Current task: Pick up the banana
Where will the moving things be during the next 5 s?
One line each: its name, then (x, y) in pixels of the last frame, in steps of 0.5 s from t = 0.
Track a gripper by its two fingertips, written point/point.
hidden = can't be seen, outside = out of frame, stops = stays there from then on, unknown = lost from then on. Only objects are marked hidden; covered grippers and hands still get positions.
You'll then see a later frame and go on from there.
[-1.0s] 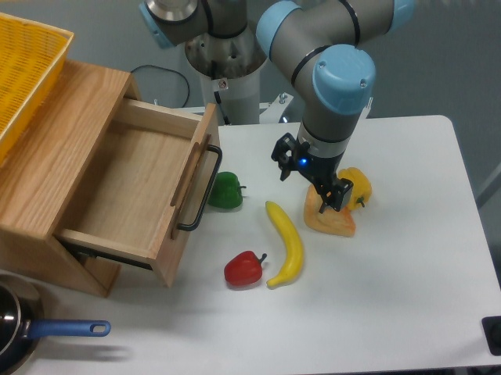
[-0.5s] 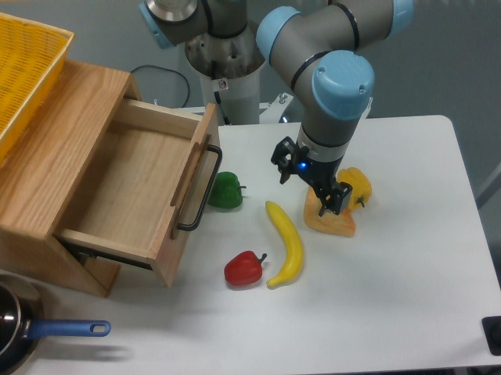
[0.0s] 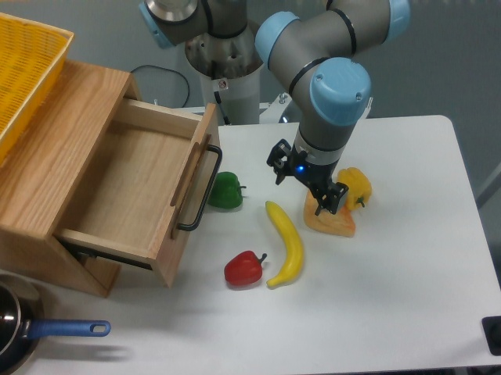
gripper: (317, 209)/(281, 182) (314, 219)/(276, 194) (317, 222)/(276, 202) (317, 229)/(276, 212) (314, 239)/(274, 223) (327, 245)/(287, 230) (323, 254)/(284, 239) (320, 258)/(282, 243) stops

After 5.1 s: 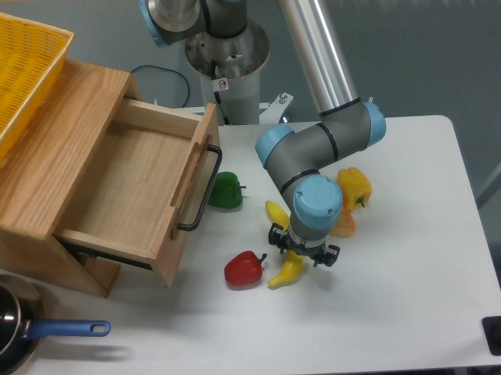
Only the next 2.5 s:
gripper: (315, 260)/(285, 249) (309, 258)/(289, 250) stops

